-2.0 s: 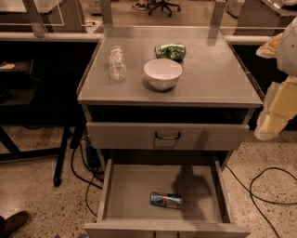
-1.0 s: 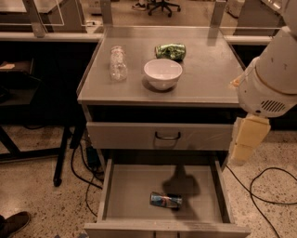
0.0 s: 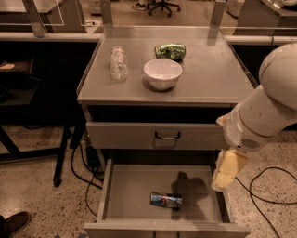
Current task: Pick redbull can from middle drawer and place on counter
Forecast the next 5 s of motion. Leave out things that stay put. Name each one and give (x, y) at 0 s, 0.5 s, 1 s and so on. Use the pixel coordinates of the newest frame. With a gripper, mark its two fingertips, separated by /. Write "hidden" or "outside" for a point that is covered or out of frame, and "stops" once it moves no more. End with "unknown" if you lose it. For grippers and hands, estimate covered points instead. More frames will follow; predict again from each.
robot gripper: (217, 188)/(217, 121) (210, 194)/(211, 133) (207, 197)/(209, 136) (203, 198)/(206, 140) (198, 199)/(203, 143) (195, 209)/(198, 154) (193, 218)/(193, 165) (187, 215)/(191, 165) (186, 213)/(191, 165) (185, 213)/(190, 167) (183, 213)/(190, 169)

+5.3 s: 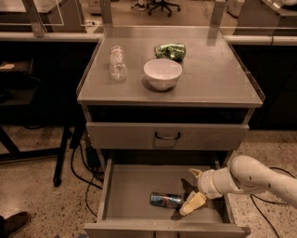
Red Bull can: (166, 200) (166, 200) (166, 200) (166, 200) (166, 200) (166, 200) (166, 200) (164, 202) (163, 202) (162, 200) (160, 196)
robot gripper: (182, 213)/(189, 170) (178, 215)/(185, 174) (175, 215)/(181, 175) (173, 216)/(178, 178) (170, 218)/(176, 182) (169, 220)/(174, 184) (167, 217)/(174, 184) (166, 210)/(170, 192) (165, 207)/(168, 194) (164, 206)/(167, 192) (163, 202)/(166, 188)

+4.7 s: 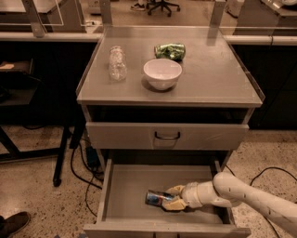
Red Bull can: (161, 199) (161, 195) (163, 190) (166, 187) (173, 181) (182, 174) (192, 166) (196, 162) (200, 158) (207, 152) (215, 146)
robot gripper: (164, 205)/(166, 191) (164, 201)/(167, 187) (166, 196)/(169, 182) (168, 194)/(172, 179) (175, 188)/(179, 174) (184, 181)/(189, 167) (194, 174)/(200, 160) (197, 171)/(203, 156) (200, 167)/(207, 152) (208, 162)/(216, 147) (215, 156)/(224, 141)

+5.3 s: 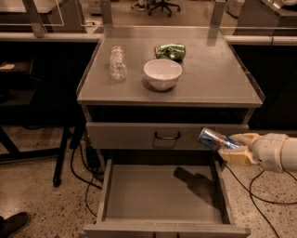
Red Bull can: (220, 143) (237, 125) (242, 119) (234, 91) (231, 80) (221, 70) (215, 67) (215, 69) (215, 73) (215, 77) (215, 77)
robot gripper: (220, 153)/(229, 138) (235, 136)/(247, 119) (240, 130)/(253, 113) (233, 102)/(246, 85) (231, 91)/(243, 74) (221, 80)/(233, 65) (215, 75)/(228, 62) (215, 77)/(228, 65) (216, 81)/(227, 69) (216, 84)/(227, 72) (216, 84)/(227, 72)

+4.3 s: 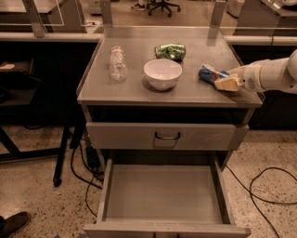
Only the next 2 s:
Red Bull can: (215, 77) (215, 77) (217, 76) (219, 75) (222, 74)
robot gripper: (216, 84)/(227, 72) (216, 84)/(227, 72) (214, 87)/(231, 70) (212, 91)/(237, 67) (210, 95)/(243, 64)

